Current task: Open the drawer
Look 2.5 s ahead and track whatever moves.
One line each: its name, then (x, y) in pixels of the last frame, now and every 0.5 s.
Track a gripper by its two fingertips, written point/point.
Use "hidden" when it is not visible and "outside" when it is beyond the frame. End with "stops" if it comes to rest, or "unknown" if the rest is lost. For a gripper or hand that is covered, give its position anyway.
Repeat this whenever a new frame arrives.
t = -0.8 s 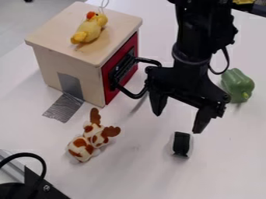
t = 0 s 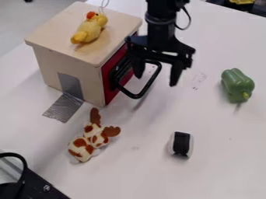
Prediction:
red-fronted wooden drawer: (98, 59) (99, 60) (101, 60) (119, 67) (132, 71) (135, 72)
black robot gripper: (139, 79)/(172, 86) (144, 80)/(172, 86) (151, 93)/(166, 97) (172, 101)/(183, 104) (186, 106)/(196, 108) (190, 105)/(201, 108)

